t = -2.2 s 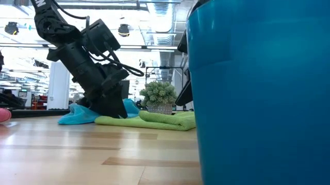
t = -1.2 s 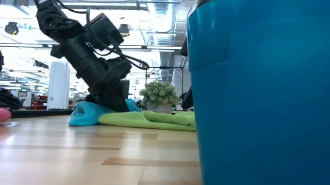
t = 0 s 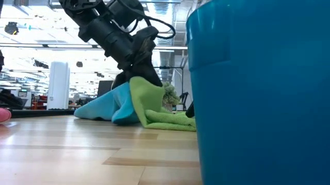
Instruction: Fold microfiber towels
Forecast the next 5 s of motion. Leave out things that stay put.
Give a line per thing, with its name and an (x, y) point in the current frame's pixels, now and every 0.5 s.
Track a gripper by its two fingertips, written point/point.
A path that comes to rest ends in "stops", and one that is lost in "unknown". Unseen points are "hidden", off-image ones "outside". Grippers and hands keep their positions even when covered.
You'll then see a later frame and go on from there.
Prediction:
blue microfiber towel: (112, 105) (112, 108) (107, 111) (105, 112) (103, 113) (102, 113) (97, 112) (89, 112) (87, 112) (90, 112) (90, 112)
green microfiber towel: (159, 109) (158, 110) (152, 116) (150, 117) (149, 117) (147, 118) (146, 119) (147, 120) (149, 121) stops
robot's left gripper: (161, 86)/(161, 86) (157, 89)/(157, 89) (119, 107)/(120, 108) (122, 109)/(124, 110) (111, 113)/(113, 114) (109, 114)/(110, 115) (90, 114)/(90, 120) (70, 105)/(65, 117) (97, 93)/(105, 95) (111, 111)/(122, 107) (120, 125)/(134, 119)
robot's right gripper: (186, 119)/(186, 117) (185, 119)/(185, 117) (186, 119)/(185, 117) (175, 118)/(175, 116) (181, 137)/(181, 135) (182, 138)/(183, 136) (183, 138)/(183, 136) (183, 139)/(184, 137) (186, 133)/(186, 131) (190, 132)/(189, 130) (189, 131)/(188, 129)

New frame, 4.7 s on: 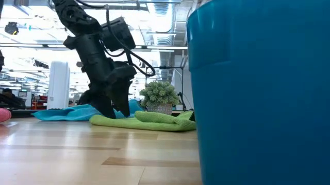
green microfiber towel: (152, 122) (152, 122) (152, 122) (153, 121) (154, 121) (156, 119) (157, 114) (159, 112) (162, 110) (163, 109) (164, 108)
blue plastic bin: (264, 91) (264, 91) (264, 91) (266, 93) (273, 99) stops
robot's left gripper: (114, 124)/(126, 120) (122, 126)/(133, 122) (129, 124)/(132, 122) (133, 121)/(134, 121) (135, 120)/(136, 119) (136, 119)/(137, 119) (151, 103)/(151, 102) (162, 89)/(163, 88) (172, 96)/(173, 95) (175, 93)/(178, 90) (176, 91)/(186, 81)
robot's right gripper: (189, 131)/(189, 129) (188, 130)/(188, 129) (186, 120)/(185, 119) (154, 102)/(155, 101) (148, 129)/(147, 127) (165, 90)/(165, 90) (187, 127)/(187, 124) (181, 129)/(182, 126) stops

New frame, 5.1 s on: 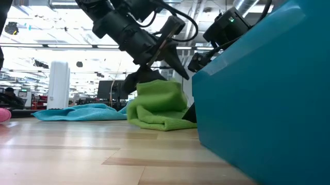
green microfiber towel: (164, 108) (166, 109) (168, 112) (169, 111) (173, 111) (185, 106) (190, 103) (187, 106) (187, 105) (187, 103) (192, 98)
robot's left gripper: (178, 90)/(188, 78) (181, 93)/(192, 81) (185, 106)/(197, 94) (183, 105)/(195, 93) (187, 101)/(199, 89) (198, 91)/(209, 77) (201, 86)/(211, 72) (198, 91)/(209, 78) (201, 88)/(210, 74) (200, 85)/(210, 72) (199, 85)/(209, 73)
robot's right gripper: (180, 127)/(181, 124) (180, 127)/(181, 124) (183, 129)/(184, 126) (193, 122)/(193, 119) (199, 113)/(198, 111) (210, 124)/(210, 121) (200, 130)/(200, 127) (191, 126)/(192, 123) (191, 125)/(191, 122) (190, 124)/(191, 122) (190, 108)/(192, 107)

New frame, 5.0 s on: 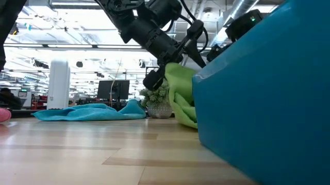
green microfiber towel: (192, 98) (191, 101) (189, 103) (189, 107) (189, 113) (190, 118) (190, 118) (190, 118) (193, 118) (195, 119) (195, 119)
robot's left gripper: (199, 85)/(209, 73) (196, 89)/(207, 77) (201, 84)/(212, 72) (202, 96)/(213, 84) (209, 98)/(220, 85) (215, 101)/(226, 87) (179, 77)/(191, 66) (144, 85)/(155, 81) (144, 84)/(155, 80) (161, 76)/(171, 70) (168, 87)/(177, 78)
robot's right gripper: (190, 108)/(192, 107) (209, 109)/(210, 108) (210, 101)/(211, 100) (212, 85)/(213, 85) (213, 86)/(214, 86) (220, 84)/(219, 84) (211, 95)/(210, 94) (189, 112)/(190, 109) (190, 124)/(192, 119) (214, 103)/(215, 99) (207, 99)/(207, 97)

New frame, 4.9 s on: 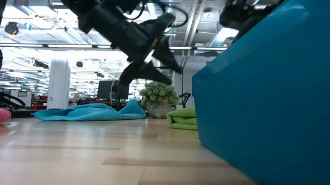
green microfiber towel: (195, 119) (195, 119) (203, 121) hidden hidden hidden hidden (201, 120) stops
blue plastic bin: (275, 100) (266, 96) (278, 80) (267, 87) (256, 94) (250, 100) (260, 104) (268, 107) stops
robot's left gripper: (172, 82)/(181, 73) (171, 103)/(180, 94) (183, 107)/(193, 96) (189, 102)/(199, 91) (185, 105)/(195, 96) (176, 112)/(183, 108) (179, 119)/(184, 116) (188, 109)/(190, 108) (186, 122)/(187, 122) stops
robot's right gripper: (211, 89)/(211, 88) (201, 117)/(201, 115) (216, 136)/(213, 133) (214, 117)/(211, 114) (210, 89)/(210, 88) (194, 112)/(195, 109) (194, 90)/(195, 90) (207, 106)/(206, 104) (203, 117)/(201, 115) (201, 117)/(200, 115) (198, 116)/(196, 114)

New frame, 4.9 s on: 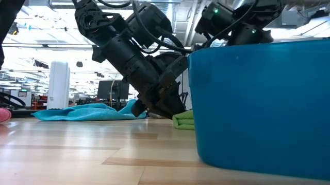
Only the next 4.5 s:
robot's left gripper: (187, 121)/(187, 121) (187, 121)/(187, 121) (186, 122)/(187, 121) (185, 122)/(186, 122) (185, 122)/(186, 122) (185, 122)/(186, 122) (185, 122)/(186, 122) (185, 122)/(186, 122) (194, 83)/(195, 83) (201, 121)/(201, 121)
robot's right gripper: (197, 116)/(195, 113) (198, 129)/(196, 125) (203, 117)/(203, 114) (218, 120)/(218, 117) (217, 100)/(218, 98) (195, 102)/(196, 101) (210, 113)/(211, 109) (226, 115)/(227, 111) (221, 93)/(223, 92) (207, 116)/(209, 112)

